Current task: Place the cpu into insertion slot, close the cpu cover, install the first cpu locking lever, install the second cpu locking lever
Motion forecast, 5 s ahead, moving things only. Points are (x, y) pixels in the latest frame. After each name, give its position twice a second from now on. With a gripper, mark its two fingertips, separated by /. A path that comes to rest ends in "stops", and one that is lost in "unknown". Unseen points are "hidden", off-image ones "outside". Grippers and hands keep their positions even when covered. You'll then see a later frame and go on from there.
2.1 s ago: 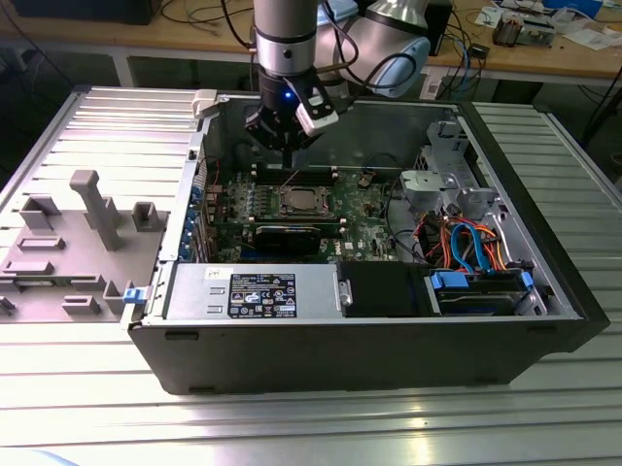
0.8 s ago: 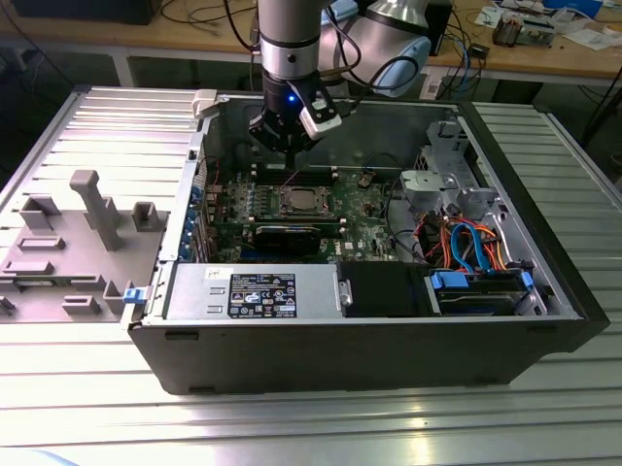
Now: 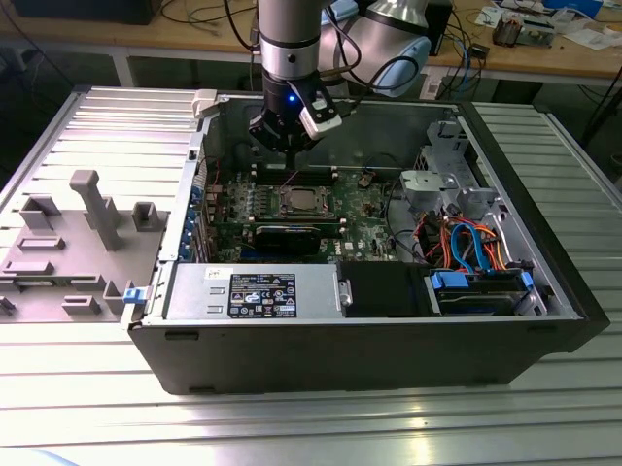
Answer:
gripper: (290, 168)/(290, 168) (291, 168)/(291, 168) (295, 169)/(295, 169) (299, 169)/(298, 169) (301, 170)/(301, 170) (303, 171)/(303, 172) (306, 174)/(305, 174) (308, 175)/(307, 175) (309, 177)/(308, 177) (310, 179)/(310, 179) (312, 182)/(312, 182)

